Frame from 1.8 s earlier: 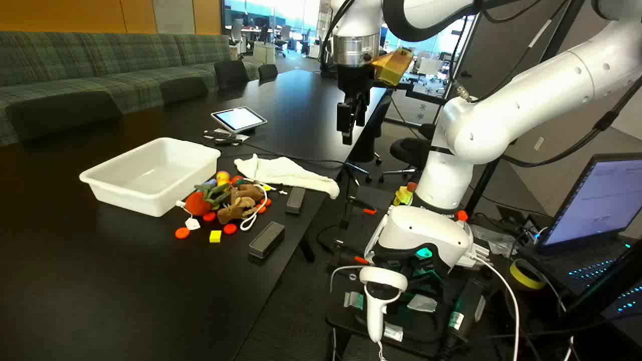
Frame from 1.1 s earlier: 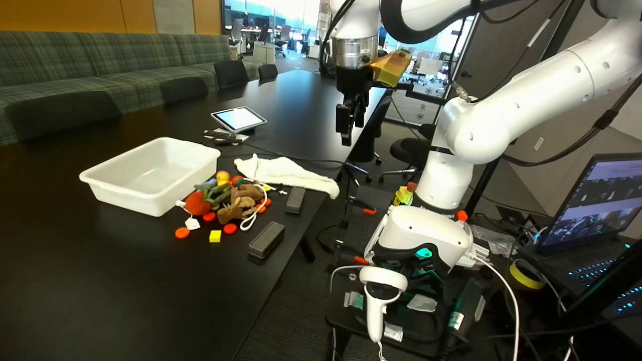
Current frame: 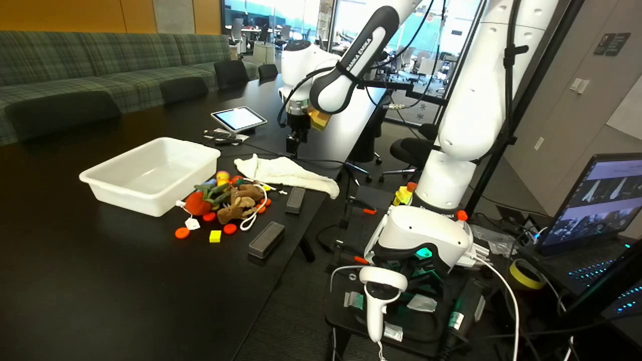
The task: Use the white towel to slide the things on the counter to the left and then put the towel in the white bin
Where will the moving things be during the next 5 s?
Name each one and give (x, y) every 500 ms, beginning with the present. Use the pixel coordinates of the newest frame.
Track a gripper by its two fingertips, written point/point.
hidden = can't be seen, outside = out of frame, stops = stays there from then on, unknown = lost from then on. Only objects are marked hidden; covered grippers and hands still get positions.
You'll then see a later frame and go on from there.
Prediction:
white towel: (285, 174) (285, 174) (285, 174) (288, 173) (291, 173) (306, 178) (319, 186) (321, 201) (318, 220) (303, 250) (280, 286)
dark grey eraser: (267, 240) (267, 240) (267, 240) (267, 240) (267, 240) (267, 240) (267, 240) (267, 240) (263, 245) (250, 261) (229, 283)
dark grey eraser: (295, 200) (295, 200) (295, 200) (295, 200) (295, 200) (295, 200) (293, 201) (288, 206) (275, 216) (246, 232) (219, 245)
gripper: (303, 142)/(294, 157) (290, 159)/(281, 172) (282, 165)/(272, 176) (284, 166)/(275, 176) (285, 172)/(282, 177) (302, 171)/(302, 172) (329, 181)/(329, 182) (332, 196)/(332, 197) (323, 214)/(323, 215) (306, 242)/(306, 243) (277, 276)/(278, 278)

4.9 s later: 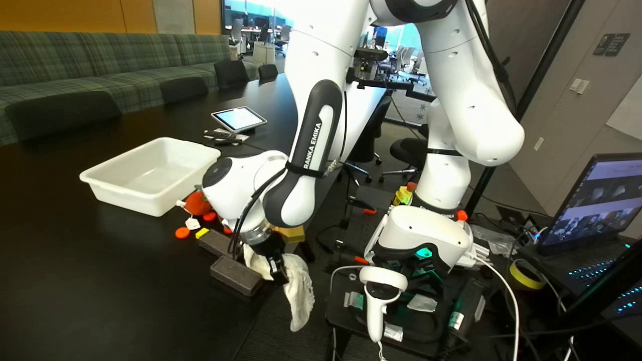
white towel: (287, 281) (262, 300) (255, 287) (273, 227) (291, 167) (286, 171) (281, 175) (283, 182) (274, 204) (262, 236) (255, 247)
dark grey eraser: (236, 276) (209, 302) (193, 318) (193, 318) (193, 318) (193, 318) (193, 318) (193, 318) (193, 318) (191, 321) (186, 328)
dark grey eraser: (219, 245) hidden hidden hidden (201, 255) (201, 255) (201, 255) (201, 255) (182, 275) (145, 312) (141, 316)
brown plush animal: hidden hidden hidden hidden (240, 203) (240, 203) (240, 203) (240, 203) (213, 230) (169, 256) (159, 259)
red and green plush radish: (206, 199) hidden hidden hidden (206, 199) (206, 199) (206, 199) (206, 199) (187, 209) (176, 217) (177, 217)
white string: hidden hidden hidden hidden (255, 207) (255, 207) (255, 207) (254, 208) (237, 234) (207, 271) (200, 278)
small yellow block: (203, 234) hidden hidden hidden (203, 234) (203, 234) (203, 234) (203, 234) (194, 237) (159, 249) (152, 250)
orange disc: (182, 233) hidden hidden hidden (182, 233) (182, 233) (182, 233) (182, 233) (180, 235) (149, 245) (145, 246)
red disc: (230, 229) hidden hidden hidden (230, 229) (230, 229) (230, 229) (230, 229) (206, 253) (152, 279) (136, 282)
orange disc: hidden hidden hidden hidden (261, 209) (261, 209) (261, 209) (261, 209) (260, 227) (245, 269) (234, 292)
orange disc: hidden hidden hidden hidden (267, 203) (267, 203) (267, 203) (267, 203) (268, 221) (252, 259) (241, 280)
yellow disc: hidden hidden hidden hidden (266, 188) (266, 188) (266, 188) (265, 193) (254, 219) (237, 261) (226, 281)
gripper: (286, 267)/(287, 268) (255, 296)/(255, 298) (247, 267)/(247, 269) (274, 193)/(274, 195) (287, 147)/(287, 148) (280, 144)/(280, 145) (274, 162)/(274, 163) (272, 173)/(272, 174) (259, 197)/(259, 198) (244, 231)/(244, 232) (224, 268)/(222, 269)

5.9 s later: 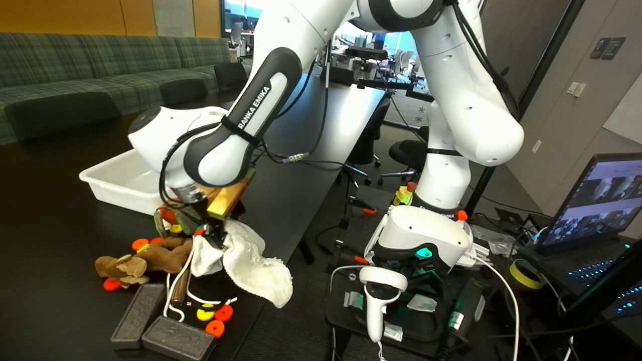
white towel: (244, 263) (277, 212) (281, 180) (269, 182) (257, 183) (239, 195) (219, 209) (199, 223) (174, 237) (152, 246) (171, 198)
white plastic bin: (151, 175) (151, 175) (151, 175) (151, 175) (150, 175) (144, 175) (137, 175) (131, 174) hidden hidden (131, 174)
dark grey eraser: (179, 341) (179, 341) (179, 341) (179, 341) (179, 341) (178, 345) (177, 349) (177, 353) (191, 356) (204, 358) (204, 358)
dark grey eraser: (139, 318) (139, 318) (139, 318) (139, 318) (139, 318) (138, 323) (135, 330) (133, 336) hidden hidden hidden
brown plush animal: (146, 263) (146, 263) (146, 263) (146, 263) (146, 263) (143, 270) (139, 278) (136, 287) (140, 308) (144, 327) (144, 327)
red and green plush radish: (179, 217) (179, 217) (179, 217) (179, 217) (179, 217) (156, 228) (129, 241) (102, 254) (71, 272) (42, 289) (42, 289)
blue sponge: hidden (200, 192) (200, 192) (199, 192) (199, 192) hidden hidden hidden hidden (87, 276) (106, 259)
yellow tub with pink lid: hidden (220, 179) (220, 179) (219, 179) (218, 179) (200, 200) (179, 224) (158, 247) (138, 270) (120, 291) (126, 287)
yellow tub with orange lid: hidden (217, 196) (217, 196) (217, 196) (217, 196) (215, 205) (213, 217) (210, 229) (202, 251) (194, 271) (194, 271)
toy strawberry: (201, 234) (207, 232) (211, 236) (211, 236) (212, 237) (212, 238) (212, 239) (213, 240) (219, 248) (224, 256) (224, 256)
white string: (191, 286) (195, 281) (195, 281) (195, 281) (195, 281) (193, 284) (192, 288) (191, 292) (198, 299) (205, 306) (205, 306)
small yellow block: (144, 251) (144, 251) (144, 251) (144, 251) (144, 251) (135, 258) (125, 267) (112, 277) (67, 302) (24, 326) (24, 326)
orange disc: (140, 246) (140, 246) (140, 246) (140, 246) (140, 246) hidden hidden hidden hidden (85, 303) (85, 303)
red disc: (113, 285) (113, 285) (113, 285) (113, 285) (113, 285) (110, 294) (106, 304) (102, 314) hidden hidden hidden
gripper: (237, 233)/(236, 235) (282, 185)/(282, 187) (284, 157)/(284, 158) (260, 158)/(259, 158) (242, 170)/(241, 171) (218, 179)/(217, 179) (195, 195)/(193, 196) (166, 235)/(164, 236) (134, 268)/(132, 269) (122, 222)/(120, 223) (163, 152)/(160, 152)

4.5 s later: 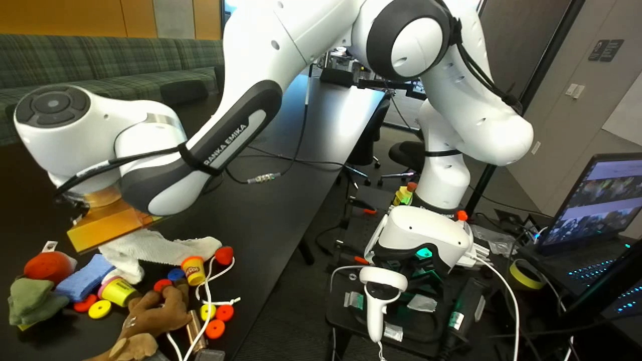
white towel: (150, 250) (169, 201) (197, 155) (195, 141) (195, 151) (196, 162) (216, 180) (252, 204) (274, 222) (271, 239) (251, 259)
blue sponge: (85, 278) (106, 259) stops
gripper: (121, 228)/(119, 228) (160, 156)/(157, 156) (191, 108)/(189, 109) (192, 94)/(191, 94) (174, 88)/(172, 88) (177, 118)/(175, 119) (220, 156)/(219, 157) (266, 177)/(265, 178) (293, 210)/(293, 212) (282, 240)/(282, 241) (245, 262)/(246, 264)

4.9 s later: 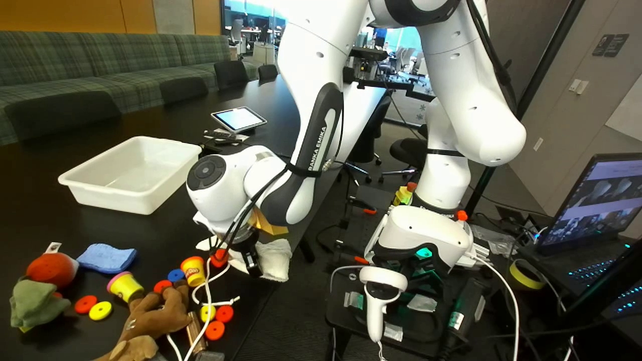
white towel: (258, 257) (233, 267) (211, 275) (183, 279) (144, 267) (102, 222) (99, 159) (125, 132) (154, 167) (156, 172) (155, 171)
yellow tub with orange lid: (194, 271) (188, 272) hidden hidden hidden (174, 276) stops
toy strawberry: (219, 258) hidden hidden hidden (190, 262) stops
white string: (204, 306) (202, 310) (196, 317) (191, 320) (189, 316) (191, 311) stops
gripper: (255, 259)/(256, 260) (219, 267)/(220, 268) (187, 278)/(187, 280) (150, 287)/(149, 289) (92, 271)/(91, 274) (57, 194)/(55, 196) (73, 111)/(71, 111) (110, 90)/(108, 91) (154, 114)/(140, 119) (166, 118)/(140, 129) (161, 125)/(136, 141)

